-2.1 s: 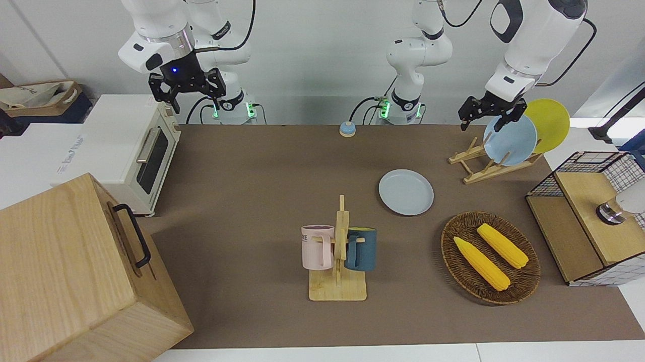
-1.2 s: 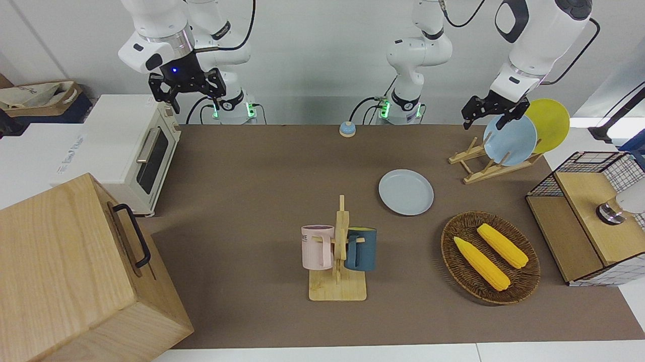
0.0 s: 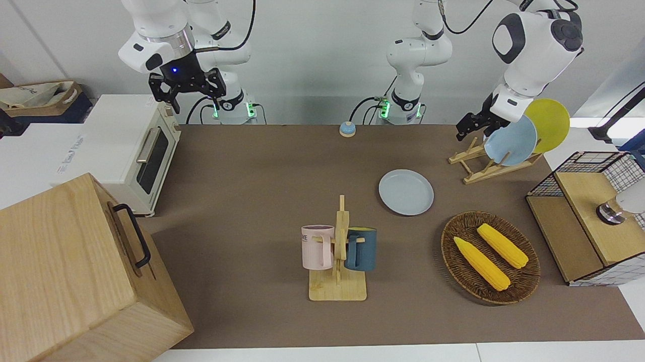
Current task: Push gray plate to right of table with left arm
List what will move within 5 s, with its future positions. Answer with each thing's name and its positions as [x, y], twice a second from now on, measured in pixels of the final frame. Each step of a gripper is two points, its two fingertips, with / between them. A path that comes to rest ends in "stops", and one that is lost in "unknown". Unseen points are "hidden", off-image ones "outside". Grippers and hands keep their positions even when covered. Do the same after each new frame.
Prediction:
gray plate: [406, 192] [406, 192] [406, 192] [406, 192] [406, 192] [406, 192] [405, 192] [405, 193] [404, 193] [400, 194] [385, 195]
robot's left gripper: [459, 139]/[484, 135] [453, 155]/[476, 149] [439, 170]/[461, 163] [420, 183]/[441, 176] [418, 187]/[438, 179] [417, 187]/[437, 180] [417, 189]/[435, 182] [422, 188]/[428, 186] [425, 187]/[425, 187] [422, 187]/[423, 187] [404, 186]/[404, 186]

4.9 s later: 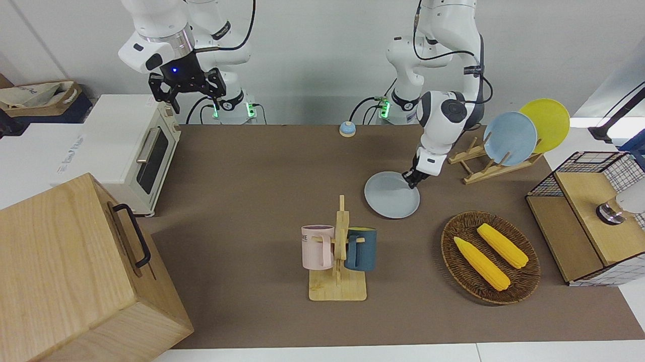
gray plate: [392, 195] [366, 194] [337, 194] [306, 196] [281, 197] [271, 194] [260, 192] [253, 191] stops
robot's left gripper: [411, 187]/[412, 186] [385, 184]/[386, 183] [352, 186]/[353, 186] [322, 187]/[322, 187] [301, 186]/[302, 185] [287, 182]/[288, 181] [276, 182]/[278, 181] [267, 185]/[288, 178] [279, 179]/[302, 169] [306, 169]/[332, 161] [353, 149]/[382, 142]

